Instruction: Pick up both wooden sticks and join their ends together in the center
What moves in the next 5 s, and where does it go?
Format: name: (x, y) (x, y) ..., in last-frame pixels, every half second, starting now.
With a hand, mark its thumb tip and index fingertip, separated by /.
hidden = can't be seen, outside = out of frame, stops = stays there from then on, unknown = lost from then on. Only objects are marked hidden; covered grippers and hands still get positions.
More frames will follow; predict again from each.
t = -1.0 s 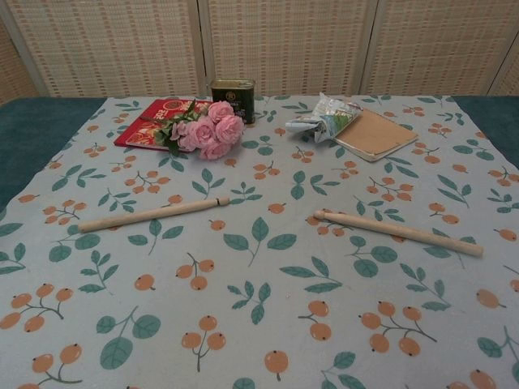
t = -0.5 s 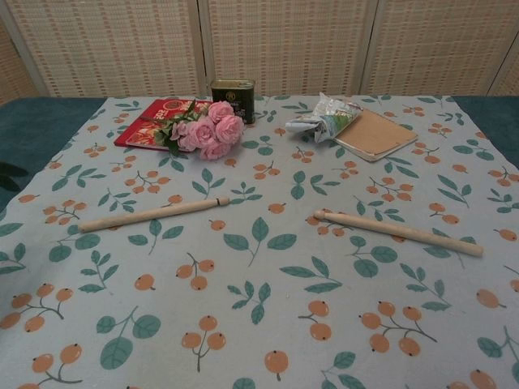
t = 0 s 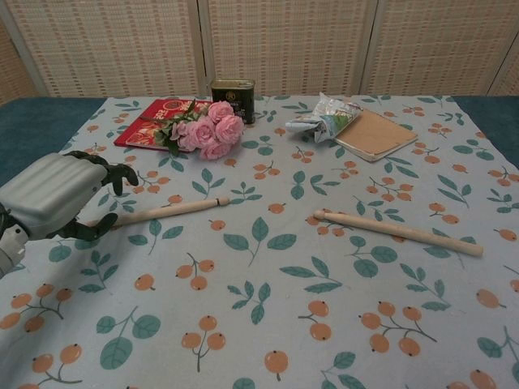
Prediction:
wooden stick with black ring: (154, 214) (153, 215) (150, 216) (145, 215) (140, 212) (138, 197) (125, 171) (114, 165) (114, 169) (111, 168) (111, 156)
plain wooden stick: (399, 232) (399, 232) (399, 232) (399, 232) (399, 232) (399, 232) (399, 232) (399, 232) (397, 234) (396, 228) (378, 207)
left robot hand: (116, 216)/(136, 183) (127, 221)/(138, 202) (124, 227)/(131, 213) (121, 225)/(126, 213) (117, 222)/(122, 210) (111, 208)/(118, 196) (94, 184)/(102, 170) (84, 178)/(91, 165) (84, 182)/(90, 169) (83, 181)/(89, 168) (82, 171)/(88, 158)
right robot hand: outside outside outside outside outside (508, 246)/(483, 187) (460, 254)/(423, 205) (431, 250)/(416, 227) (421, 248)/(414, 233) (421, 240)/(415, 225) (406, 223)/(400, 206)

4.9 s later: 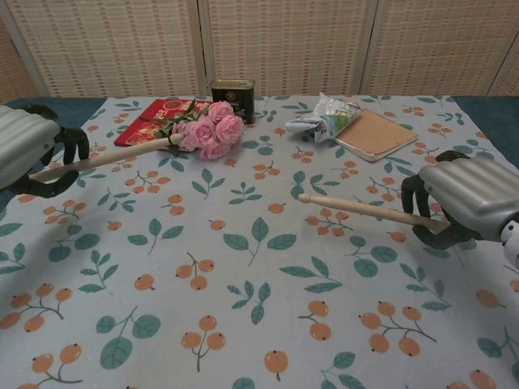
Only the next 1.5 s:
wooden stick with black ring: (105, 159) (135, 145) (197, 131) (217, 140)
plain wooden stick: (386, 213) (347, 182) (287, 155) (292, 141)
left robot hand: (77, 172)/(84, 159) (101, 166)/(108, 153) (164, 154)/(170, 140) (180, 165)/(187, 151)
right robot hand: (414, 228)/(408, 212) (374, 203)/(367, 183) (324, 179)/(320, 161) (330, 165)/(326, 147)

